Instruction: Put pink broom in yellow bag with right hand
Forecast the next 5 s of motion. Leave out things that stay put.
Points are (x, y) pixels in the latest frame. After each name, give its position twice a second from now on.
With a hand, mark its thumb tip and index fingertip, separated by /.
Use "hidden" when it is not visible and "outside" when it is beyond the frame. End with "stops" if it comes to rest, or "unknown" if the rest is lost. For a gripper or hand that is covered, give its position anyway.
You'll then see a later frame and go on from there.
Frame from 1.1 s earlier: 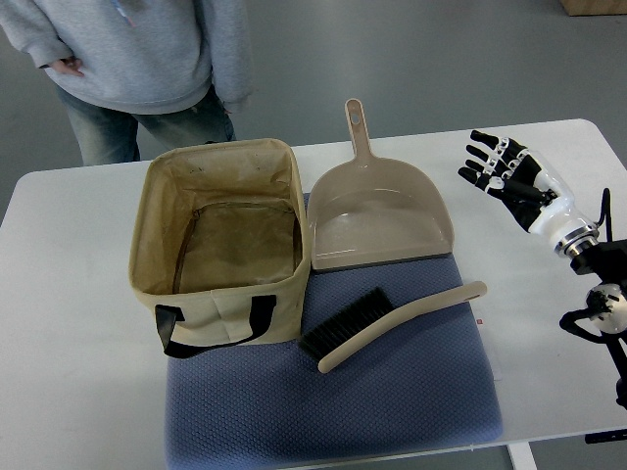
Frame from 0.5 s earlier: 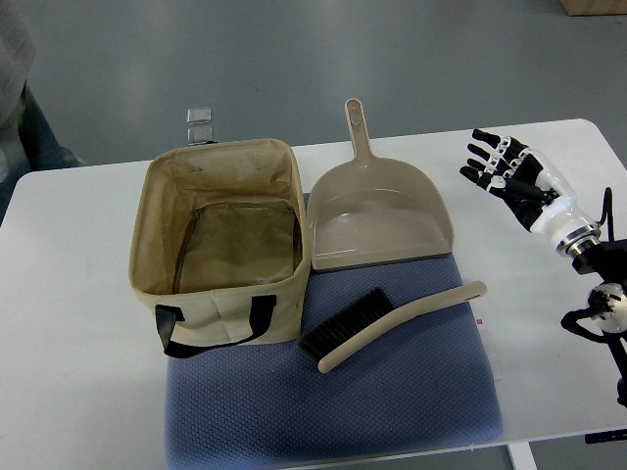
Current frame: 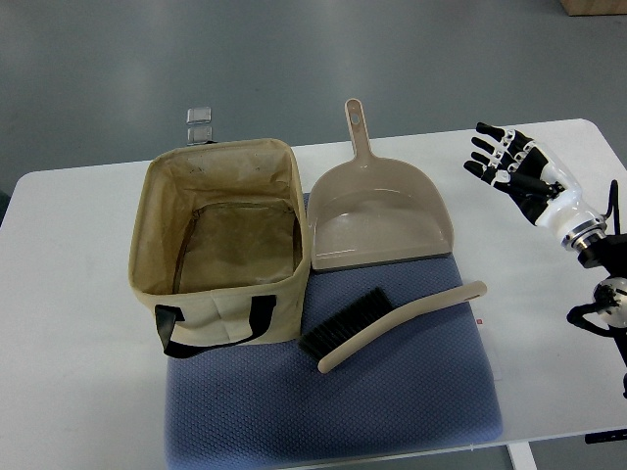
pink hand broom with black bristles: (384, 323) (384, 323) (384, 323) (384, 323) (384, 323) (384, 323) (385, 319) (387, 313) (426, 268) (390, 215) (319, 165)
white and black robot hand: (487, 175)/(478, 127) (492, 173)/(480, 123) (447, 194)/(446, 150) (430, 284)/(404, 243) (426, 322)/(390, 290) (425, 323)/(392, 300) (424, 312)/(397, 296) (423, 301)/(403, 289) (461, 255)/(442, 243) (429, 195)/(408, 184) (364, 136)/(341, 124)

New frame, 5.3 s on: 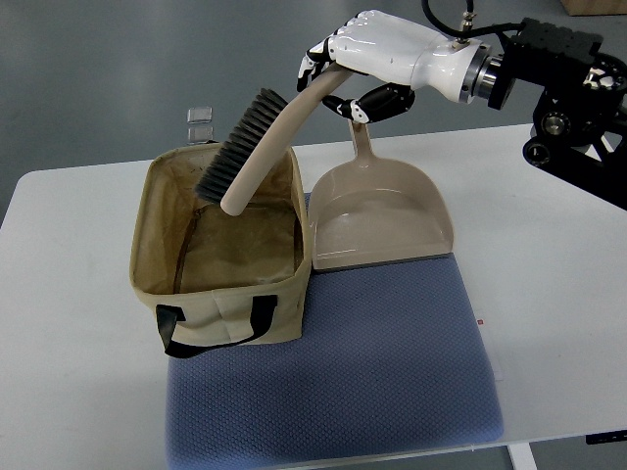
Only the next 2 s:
pink hand broom with black bristles: (275, 134) (237, 199) (221, 225) stops
white and black robot hand: (324, 100)/(301, 88) (380, 101)/(357, 57) (470, 77)/(471, 14) (527, 126)/(520, 73) (514, 173)/(509, 123)

